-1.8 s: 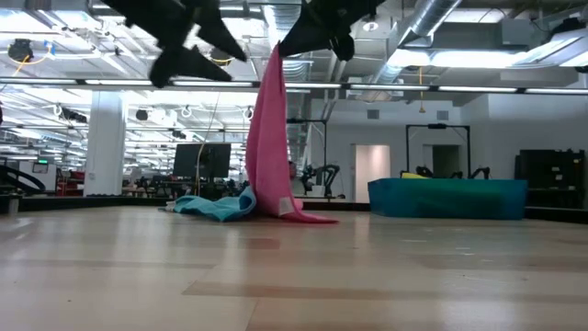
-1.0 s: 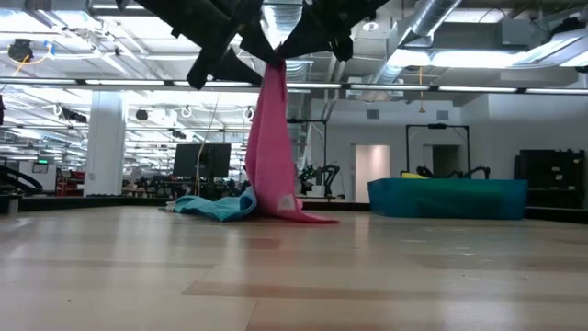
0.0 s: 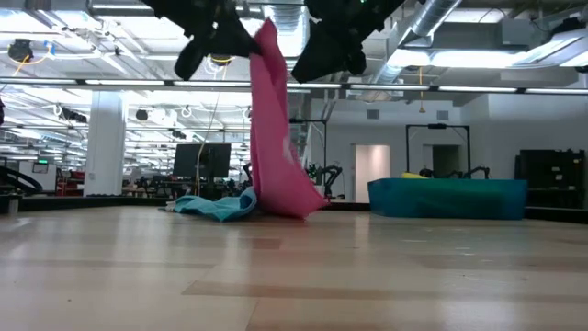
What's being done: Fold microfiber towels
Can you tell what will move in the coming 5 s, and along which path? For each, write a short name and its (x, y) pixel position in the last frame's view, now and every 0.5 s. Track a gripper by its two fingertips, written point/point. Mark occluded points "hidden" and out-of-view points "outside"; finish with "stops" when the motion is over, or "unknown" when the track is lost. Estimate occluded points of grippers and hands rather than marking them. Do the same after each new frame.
pink microfiber towel: (277, 145) (233, 120) (244, 109) (232, 121) (220, 133) (214, 141) (217, 141) (212, 146) (207, 144) (198, 146) (199, 159)
robot's left gripper: (262, 55)/(262, 55) (233, 12)/(233, 11) outside (211, 22)/(211, 22) (221, 33)/(221, 32) (226, 37)/(226, 37) (236, 45)/(236, 45) (232, 51)/(232, 51) (227, 45)/(227, 45) (175, 77)/(175, 77) (182, 60)/(182, 49)
robot's right gripper: (294, 76)/(300, 82) (276, 55)/(285, 67) (239, 85)/(250, 94) (257, 79)/(266, 88) (231, 61)/(242, 73) (225, 52)/(236, 64) (231, 63)/(241, 73) (244, 84)/(248, 88) (249, 91)/(250, 91) stops

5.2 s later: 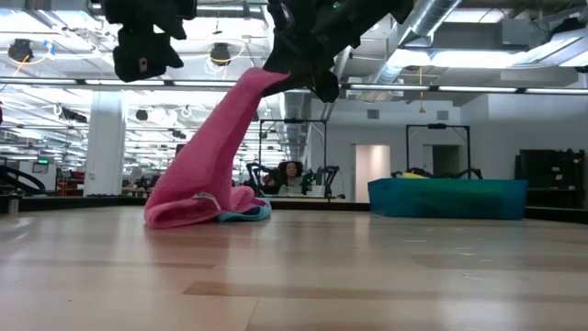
pink microfiber towel: (202, 167) (203, 169) (203, 172) (201, 169) (195, 153) (190, 138) (186, 133) (184, 131) (184, 131) (224, 113) (266, 100)
robot's left gripper: (180, 65)/(182, 40) (219, 97)/(223, 75) (245, 97)/(253, 93) (220, 104)/(221, 104) (185, 62)/(185, 62) (177, 28)/(177, 28) (179, 23)/(179, 23) (185, 17)/(185, 17) (186, 14)/(186, 14) (180, 18)/(180, 18) (223, 20)/(223, 20)
robot's right gripper: (252, 94)/(252, 94) (254, 101)/(255, 102) (257, 106)/(257, 106) (260, 110)/(261, 111) (249, 95)/(252, 100) (226, 56)/(236, 69) (179, 101)/(194, 114) (167, 118)/(184, 130) (179, 138)/(182, 139) (268, 66)/(268, 66) (338, 41)/(338, 41)

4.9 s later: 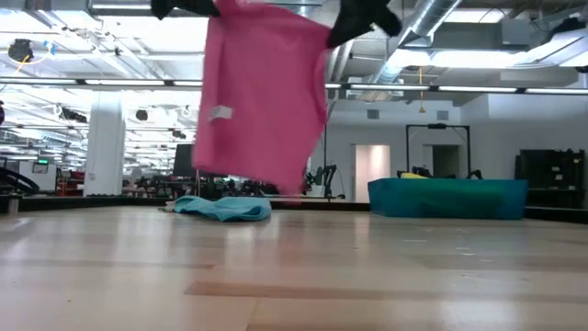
pink microfiber towel: (264, 96) (275, 117) (287, 139) (297, 159) (306, 179) (305, 180) (304, 180) (303, 180) (301, 185) (295, 211) (289, 238)
robot's left gripper: (218, 17)/(218, 17) (234, 47)/(234, 47) (161, 113)/(159, 112) (4, 241)/outside outside (92, 93)/(44, 73) (103, 144)/(1, 134) (109, 215)/(40, 228) (97, 260)/(57, 274) (49, 265)/(48, 265) (26, 206)/(26, 206)
robot's right gripper: (328, 46)/(328, 46) (368, 45)/(368, 45) (405, 75)/(405, 75) (384, 90)/(384, 91) (377, 90)/(378, 91) (371, 91)/(371, 93) (374, 93)/(374, 94) (374, 93)/(375, 94) (374, 92)/(375, 93) (387, 89)/(390, 97) (482, 88)/(479, 119)

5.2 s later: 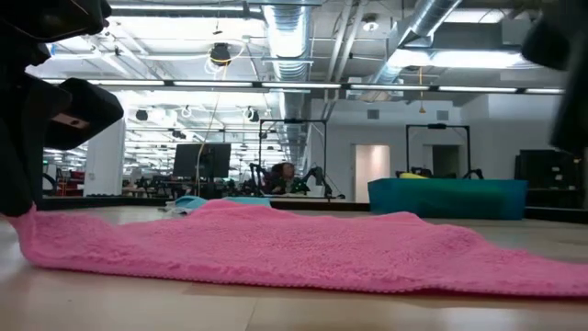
pink microfiber towel: (287, 248) (287, 248) (289, 245) (301, 233) (312, 223) (324, 213) (315, 217) (312, 228) (312, 231) stops
robot's left gripper: (19, 212)/(19, 212) (18, 214)/(18, 214) (12, 215)/(12, 215) outside (87, 123)/(87, 123) (166, 160)/(166, 160) (185, 166)/(185, 166) (183, 175)/(180, 176) (204, 120)/(200, 112) (219, 118)/(215, 107) (244, 139)/(242, 127)
robot's right gripper: (581, 119)/(544, 137) outside/(566, 263) outside outside outside (489, 155)/(489, 155) (470, 195)/(468, 195) (449, 199)/(446, 198) (444, 138)/(441, 145) (513, 171)/(492, 176) (545, 267)/(526, 261)

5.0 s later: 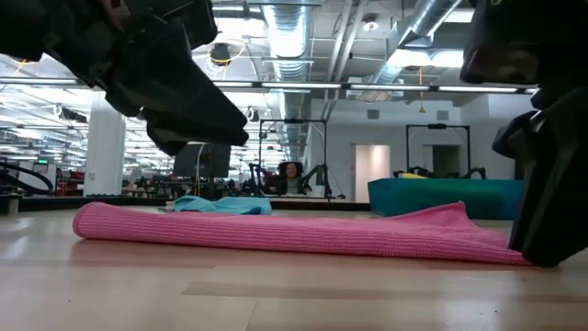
pink microfiber towel: (308, 232) (315, 224) (295, 208) (269, 211) (226, 216) (208, 217) (196, 218) (187, 218) stops
robot's left gripper: (244, 139)/(242, 127) (237, 152)/(234, 141) (229, 161)/(225, 150) (206, 153)/(202, 139) (125, 180)/(117, 171) (115, 192)/(106, 186) (117, 189)/(109, 182) (134, 164)/(127, 153) (154, 173)/(151, 164) (153, 188)/(150, 182) (147, 194)/(144, 189)
robot's right gripper: (545, 267)/(526, 261) (478, 176)/(476, 176) (339, 120)/(338, 121) (271, 110)/(271, 112) (187, 136)/(188, 138) (150, 119)/(151, 121) (140, 113)/(145, 117) (293, 95)/(279, 110) (325, 155)/(305, 162) (316, 175)/(300, 179) (304, 201)/(293, 204)

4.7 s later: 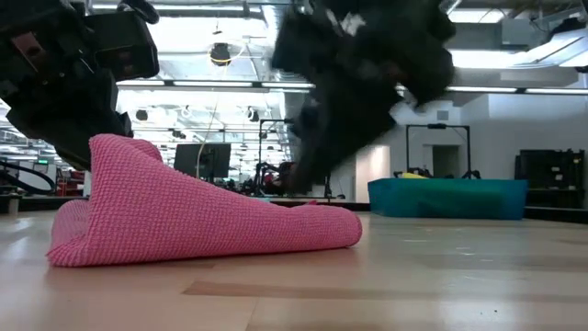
pink microfiber towel: (187, 218) (186, 214) (185, 209) (185, 205) (185, 213) (185, 219) (185, 219) (187, 219) (181, 214) (177, 216) (177, 219)
robot's left gripper: (151, 190)/(148, 185) (146, 195)/(142, 191) (145, 196)/(141, 192) (135, 203)/(130, 199) (127, 155)/(124, 145) (156, 102)/(150, 86) (145, 124)/(139, 111) (143, 129)/(136, 117) (141, 131)/(135, 120) (146, 165)/(142, 159) (143, 200)/(139, 199)
robot's right gripper: (299, 185)/(287, 189) (308, 207)/(302, 208) (272, 168)/(271, 168) (252, 160)/(251, 161) (243, 162)/(243, 164) (264, 156)/(262, 162) (306, 197)/(298, 202) (317, 225)/(303, 230) (303, 223)/(302, 224) (306, 200)/(297, 205) (311, 216)/(304, 218)

